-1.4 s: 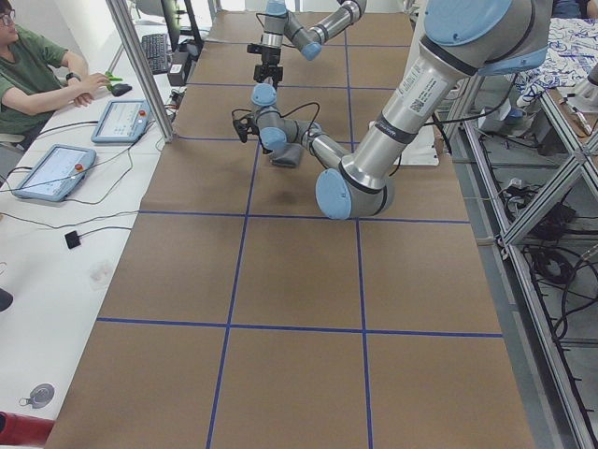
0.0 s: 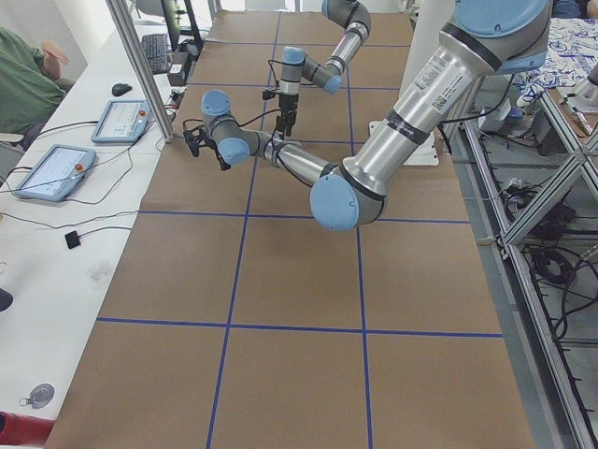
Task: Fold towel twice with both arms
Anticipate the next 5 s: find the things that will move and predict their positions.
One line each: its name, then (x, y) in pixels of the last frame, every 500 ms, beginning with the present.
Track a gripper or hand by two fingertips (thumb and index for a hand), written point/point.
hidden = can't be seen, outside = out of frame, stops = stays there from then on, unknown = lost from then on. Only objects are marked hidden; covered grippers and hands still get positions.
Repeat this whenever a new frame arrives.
hand on the left: (62, 54)/(69, 62) (68, 73)/(70, 80) (72, 85)/(71, 92) (71, 86)/(70, 92) (71, 86)/(69, 92) (70, 87)/(68, 93) stops
robot's left gripper: (224, 168)/(215, 148) (221, 171)/(211, 152) (220, 174)/(210, 154) (221, 173)/(211, 154) (221, 174)/(211, 154) (220, 174)/(210, 154) (206, 183)/(201, 162) (182, 216)/(184, 191) (171, 264)/(183, 238) (177, 295)/(195, 266) (232, 311)/(247, 280)
robot's right gripper: (282, 141)/(290, 137) (285, 148)/(285, 148) (281, 154)/(281, 154) (275, 159)/(275, 159) (267, 160)/(267, 160) (253, 151)/(253, 151) (228, 119)/(229, 118) (230, 83)/(235, 76) (253, 47)/(254, 37) (276, 20)/(274, 13) (289, 17)/(288, 10)

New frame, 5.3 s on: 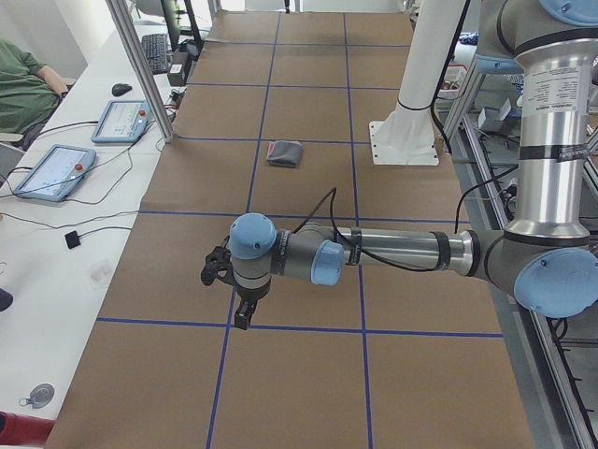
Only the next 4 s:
robot's left gripper: (246, 321)/(260, 289) (252, 330)/(264, 298) (253, 334)/(265, 302) (253, 334)/(266, 302) (253, 333)/(266, 301) (262, 331)/(274, 299) (265, 330)/(277, 298) (261, 325)/(272, 293) (261, 325)/(272, 293)
robot's right gripper: (291, 16)/(290, 9) (290, 8)/(291, 1) (295, 6)/outside (298, 7)/(300, 1) (296, 6)/outside stops

